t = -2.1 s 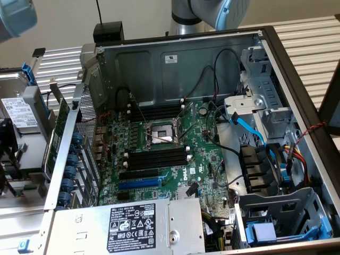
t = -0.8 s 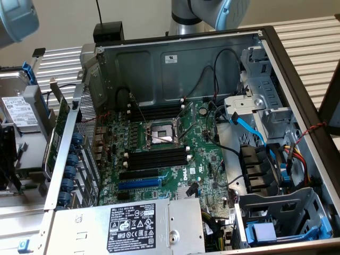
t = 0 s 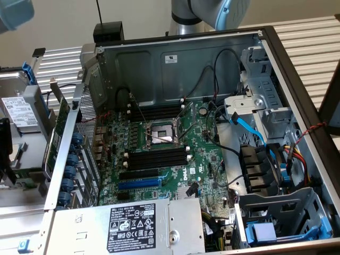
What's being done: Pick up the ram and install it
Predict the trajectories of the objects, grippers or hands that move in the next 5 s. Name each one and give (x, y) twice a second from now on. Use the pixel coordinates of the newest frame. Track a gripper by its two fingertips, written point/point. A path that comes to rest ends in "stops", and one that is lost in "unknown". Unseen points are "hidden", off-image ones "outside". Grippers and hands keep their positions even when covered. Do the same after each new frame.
green RAM stick: (4, 185) (1, 177) (0, 169) (0, 161) (0, 152) (0, 139) (0, 125) (0, 111) (0, 97) (1, 83) (3, 74)
black robot gripper: (12, 183)/(13, 180) (7, 175)/(8, 172) outside outside outside outside outside outside outside (3, 82)/(4, 79) (12, 73)/(13, 70)

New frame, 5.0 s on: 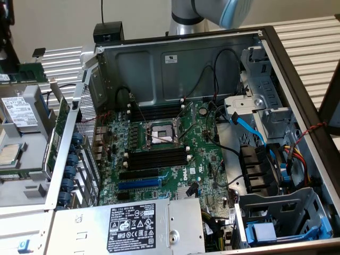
green RAM stick: (3, 74) (15, 71) (26, 68) (39, 66) (52, 64) (64, 62) (76, 60) (90, 59) (103, 57) (116, 55) (122, 50)
black robot gripper: (12, 73)/(13, 70) (24, 70)/(25, 67) (35, 67)/(37, 64) (48, 65)/(49, 62) (61, 62)/(62, 59) (74, 60)/(75, 57) (85, 59)/(86, 55) (100, 57)/(101, 54) (114, 55)/(114, 52) (126, 53)/(127, 50) (133, 49)/(134, 45)

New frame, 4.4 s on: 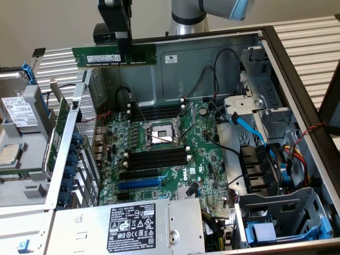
green RAM stick: (114, 56) (121, 51) (128, 47) (134, 43) (134, 43) (135, 43) (136, 44) (137, 46) (137, 50) (138, 55) (139, 59)
black robot gripper: (125, 54)/(125, 50) (132, 49)/(132, 46) (139, 45)/(139, 42) (145, 42)/(145, 39) (145, 42)/(145, 39) (146, 42)/(146, 39) (146, 43)/(146, 40) (147, 45)/(147, 42) (147, 49)/(147, 46) (148, 53)/(148, 50) (149, 58)/(149, 54)

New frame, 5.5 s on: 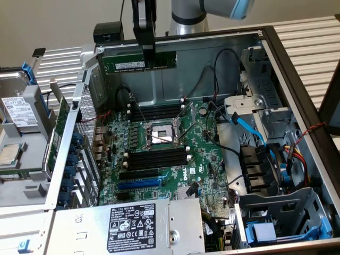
green RAM stick: (140, 62) (141, 67) (142, 73) (143, 78) (144, 83) (146, 89) (147, 95) (148, 101) (148, 105) (149, 109) (150, 112)
black robot gripper: (149, 61)/(149, 57) (151, 66)/(151, 63) (152, 71)/(152, 68) (153, 77)/(153, 73) (154, 82)/(154, 79) (155, 88)/(155, 84) (156, 93)/(156, 90) (157, 99)/(157, 96) (157, 103)/(157, 100) (158, 107)/(158, 104) (158, 110)/(158, 107)

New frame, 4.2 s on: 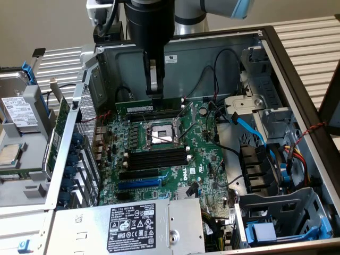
green RAM stick: (149, 107) (149, 110) (150, 113) (150, 116) (151, 119) (151, 123) (152, 126) (152, 131) (153, 133) (153, 136) (154, 138)
black robot gripper: (157, 105)/(157, 102) (158, 108)/(158, 105) (158, 111)/(158, 108) (159, 115)/(159, 111) (159, 118)/(159, 115) (160, 122)/(160, 119) (160, 125)/(160, 122) (161, 130)/(161, 126) (162, 132)/(162, 129) (162, 135)/(162, 131) (163, 137)/(163, 133)

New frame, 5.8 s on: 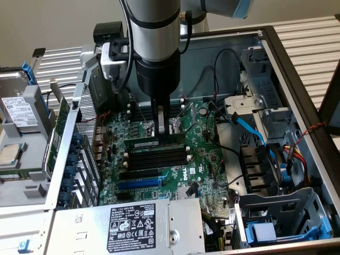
green RAM stick: (155, 142) (155, 145) (155, 147) (156, 148) (156, 149) (156, 150) stops
black robot gripper: (164, 141)/(164, 138) (164, 143)/(164, 140) (164, 145)/(164, 142) (165, 147)/(165, 143) (165, 148)/(165, 144) (165, 148)/(165, 145) (165, 149)/(165, 146) stops

